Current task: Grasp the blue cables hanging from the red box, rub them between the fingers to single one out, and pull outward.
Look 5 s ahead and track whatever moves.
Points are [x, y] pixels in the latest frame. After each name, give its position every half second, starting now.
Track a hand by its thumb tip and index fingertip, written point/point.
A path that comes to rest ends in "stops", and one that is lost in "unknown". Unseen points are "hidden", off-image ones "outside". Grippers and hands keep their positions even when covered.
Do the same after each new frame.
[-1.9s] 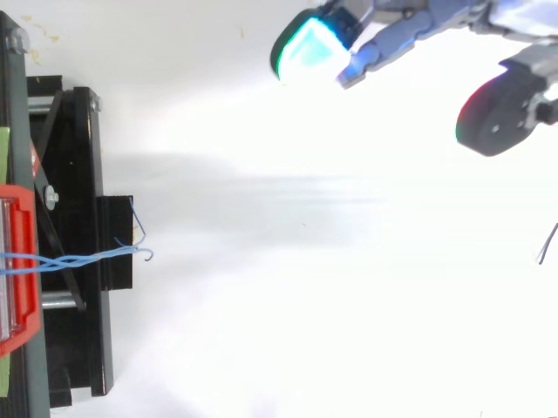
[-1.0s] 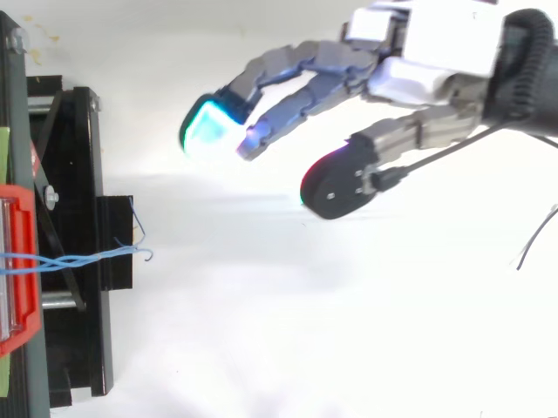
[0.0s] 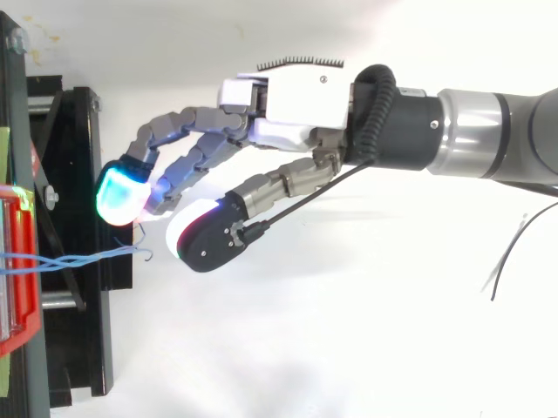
blue cables: [75, 259] [77, 264] [81, 267] [83, 263] [87, 257] [90, 261] [99, 258] [102, 257] stops
five-fingered robot hand: [176, 255]/[118, 222] [157, 303]/[104, 271] [147, 336]/[99, 305] [149, 319]/[107, 292] [140, 292]/[111, 274] [142, 298]/[119, 282] [157, 302]/[131, 279] [158, 301]/[136, 277] [154, 299]/[139, 277] [153, 296]/[143, 277] [158, 292]/[146, 280]

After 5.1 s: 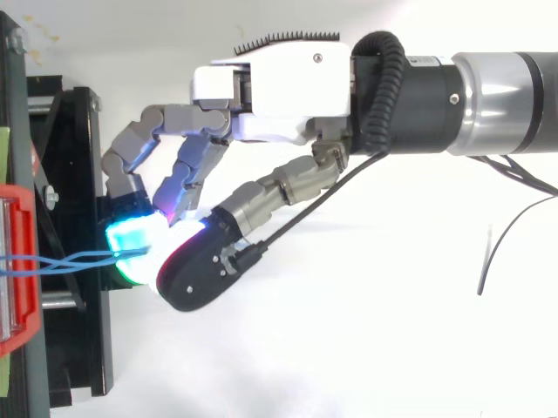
blue cables: [106, 257] [122, 251] [112, 267] [116, 265] [120, 262] [120, 262] [117, 266] [119, 273] [109, 262] [107, 260] [112, 266]
five-fingered robot hand: [159, 292]/[146, 280] [135, 266]/[148, 276] [156, 294]/[142, 275] [170, 302]/[149, 275] [183, 309]/[156, 274] [167, 292]/[167, 278] [167, 299]/[166, 277] [190, 317]/[170, 276] [173, 301]/[165, 276] stops

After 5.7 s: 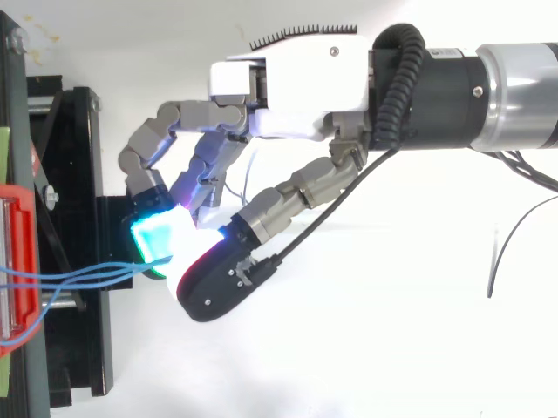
blue cables: [118, 273] [106, 280] [109, 272] [108, 257] [100, 266] [101, 279] [103, 281] [106, 283] [127, 285] [162, 288] [157, 285]
five-fingered robot hand: [176, 303]/[173, 273] [198, 316]/[184, 268] [192, 313]/[176, 272] [176, 299]/[162, 274] [170, 293]/[160, 273] [169, 290]/[161, 273] [163, 281]/[161, 273] [156, 272]/[161, 273] [186, 284]/[194, 285] [249, 298]/[260, 301] [255, 306]/[250, 300]

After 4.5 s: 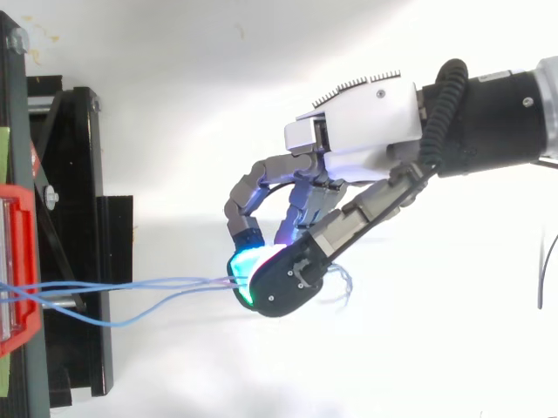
blue cables: [162, 288] [157, 285] [158, 280] [159, 278] [159, 277] [159, 275] [159, 274] [157, 271] [158, 272] [159, 275] [159, 279]
five-fingered robot hand: [249, 298]/[260, 301] [255, 306]/[250, 300] [260, 313]/[252, 298] [265, 317]/[253, 298] [265, 314]/[250, 298] [258, 308]/[249, 297] [263, 312]/[251, 294] [250, 302]/[247, 292] [262, 312]/[249, 292] [262, 312]/[250, 292] [256, 308]/[250, 291]

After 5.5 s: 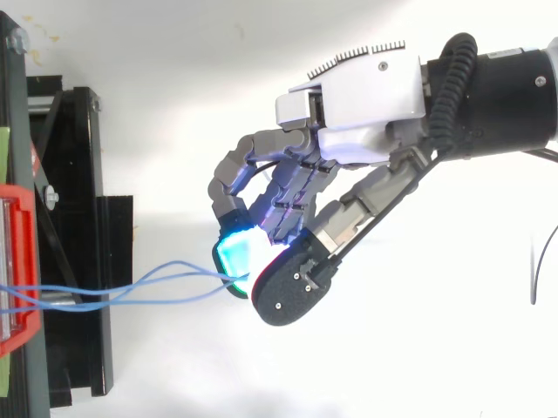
blue cables: [159, 282] [160, 286] [160, 280] [166, 271] [170, 266] [173, 260] [171, 259] stops
five-fingered robot hand: [251, 305]/[250, 291] [257, 308]/[250, 290] [248, 295]/[246, 287] [245, 274]/[253, 283] [237, 260]/[258, 281] [229, 247]/[262, 280] [234, 255]/[258, 281] [245, 275]/[248, 283] [252, 283]/[242, 281] [266, 292]/[244, 278] [255, 281]/[244, 278]

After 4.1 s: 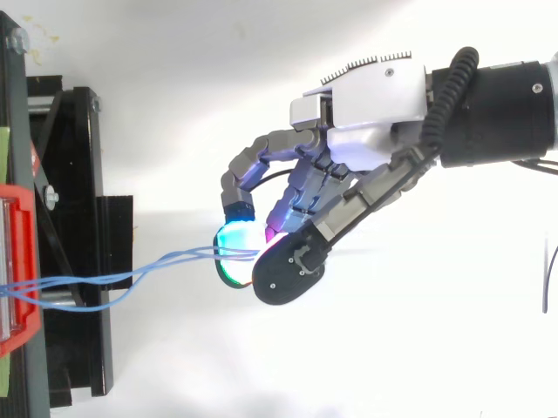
blue cables: [167, 260] [167, 257] [167, 257] [169, 255] [169, 256] [169, 257] [169, 258] [168, 258] [167, 258] [167, 260] [166, 273]
five-fingered robot hand: [252, 284]/[241, 281] [269, 293]/[245, 278] [251, 278]/[243, 278] [269, 293]/[247, 277] [251, 280]/[244, 278] [259, 286]/[246, 278] [250, 274]/[246, 278] [246, 272]/[239, 276] [255, 287]/[232, 273] [249, 282]/[233, 273] [245, 279]/[230, 272]

